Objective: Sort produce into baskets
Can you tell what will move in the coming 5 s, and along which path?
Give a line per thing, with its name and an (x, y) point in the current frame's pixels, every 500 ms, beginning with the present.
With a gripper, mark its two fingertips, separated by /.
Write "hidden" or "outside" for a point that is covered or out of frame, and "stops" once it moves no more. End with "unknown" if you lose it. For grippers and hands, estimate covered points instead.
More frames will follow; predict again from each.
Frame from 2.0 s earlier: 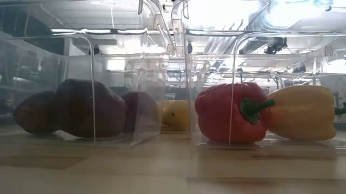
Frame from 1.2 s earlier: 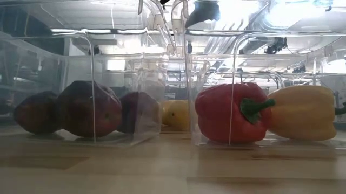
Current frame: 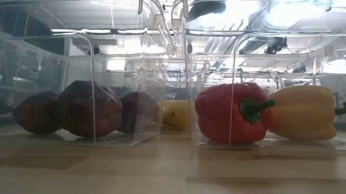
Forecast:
wrinkled red bell pepper: hidden hidden hidden hidden hidden hidden hidden (229, 3) (219, 48) (212, 79) (212, 80)
robot's left gripper: outside outside outside outside outside outside outside (211, 3)/outside (221, 15)/outside outside outside
robot's right gripper: outside/(183, 22) outside/(184, 23) outside/(184, 23) outside/(184, 23) outside/(184, 23) outside/(184, 22) outside outside outside outside outside

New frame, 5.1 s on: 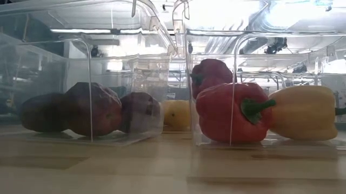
smooth red bell pepper: hidden hidden hidden hidden hidden hidden hidden (288, 6) (282, 10) (282, 10) (280, 21)
robot's right gripper: outside outside outside outside outside outside outside/(286, 11) outside/(293, 28) (272, 6)/(285, 33) (270, 3)/(284, 31) outside/(287, 32)

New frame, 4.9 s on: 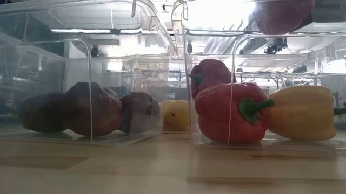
smooth red bell pepper: (283, 10) (267, 67) (280, 91) (288, 106) stops
yellow bell pepper: (301, 113) (317, 112) (321, 112) stops
robot's left gripper: outside outside outside (138, 26)/(145, 4) (150, 41)/(157, 26) (143, 54)/(148, 40) (141, 56)/(146, 42) (142, 55)/(146, 41) (144, 41)/(145, 25) (155, 15)/outside outside
robot's right gripper: (272, 1)/(286, 31) outside/(287, 29) (233, 12)/(256, 37) (250, 64)/(271, 69) (252, 89)/(273, 91) (267, 100)/(288, 100) (267, 112)/(286, 113) (266, 116)/(286, 114) (261, 98)/(273, 96) (204, 29)/(210, 40) outside/(161, 0)

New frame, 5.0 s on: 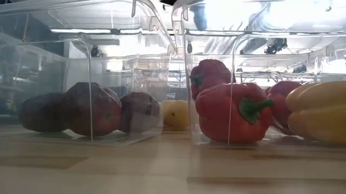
dark purple bell pepper: hidden hidden hidden hidden (128, 67) (121, 69) (120, 72) stops
dark reddish mango: (92, 109) (92, 109) (92, 109) (92, 109) (91, 109) (84, 109) (81, 109) stops
robot's left gripper: outside outside outside outside outside outside (90, 9)/outside (91, 31)/(80, 1) (95, 49)/(89, 22) (88, 58)/(79, 24) (89, 57)/(78, 25)
robot's right gripper: outside/(164, 1) outside outside outside outside/(139, 7) outside outside/(207, 16) outside/(220, 7) outside outside outside/(272, 23)

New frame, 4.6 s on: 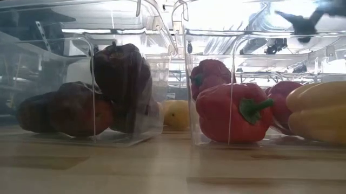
robot's right gripper: outside/(276, 8) outside/(268, 28) (277, 20)/(264, 46) (278, 34)/(264, 56) (299, 26)/(272, 53) (300, 25)/(273, 54) stops

